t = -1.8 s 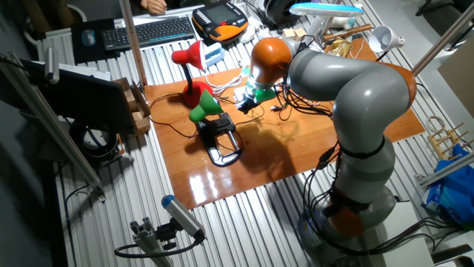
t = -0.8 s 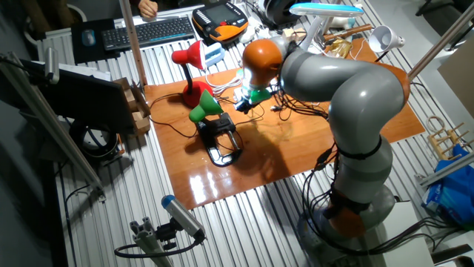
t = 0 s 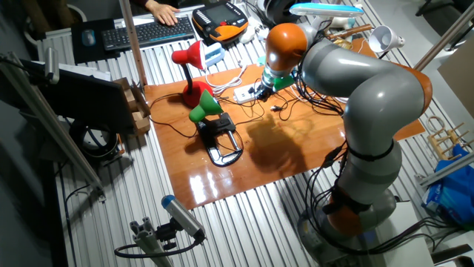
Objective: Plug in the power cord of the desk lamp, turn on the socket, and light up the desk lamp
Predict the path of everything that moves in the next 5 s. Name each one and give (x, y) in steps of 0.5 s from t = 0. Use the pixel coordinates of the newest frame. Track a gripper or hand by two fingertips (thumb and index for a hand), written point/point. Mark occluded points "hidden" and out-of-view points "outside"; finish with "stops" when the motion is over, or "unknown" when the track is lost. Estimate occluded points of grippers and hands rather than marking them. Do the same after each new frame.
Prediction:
human hand: (179, 10)/(177, 22) (180, 13)/(178, 24) (180, 13)/(179, 24) (180, 13)/(179, 24) (180, 13)/(179, 24) (180, 13)/(179, 24) (180, 13)/(179, 24) (180, 13)/(179, 24) (177, 13)/(177, 24) (168, 13)/(168, 22) (162, 14)/(161, 25)

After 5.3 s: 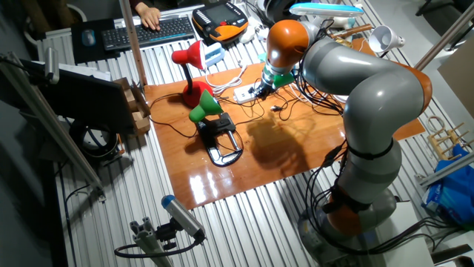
human hand: (160, 16)/(159, 29) (165, 16)/(161, 30) (166, 16)/(161, 31) (166, 16)/(161, 31) (167, 16)/(161, 31) (167, 16)/(161, 31) (167, 16)/(162, 31) stops

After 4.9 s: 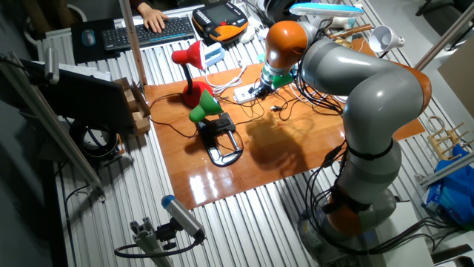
human hand: (169, 19)/(164, 30) (177, 13)/(177, 24) stops

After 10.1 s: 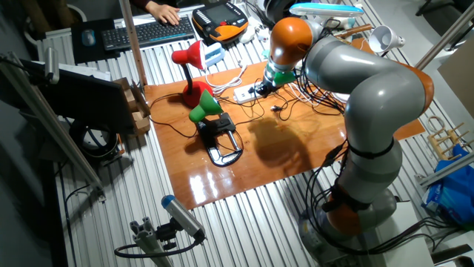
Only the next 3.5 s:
gripper: (264, 96)/(264, 96) (269, 99)/(269, 99) (273, 102)/(273, 102) stops

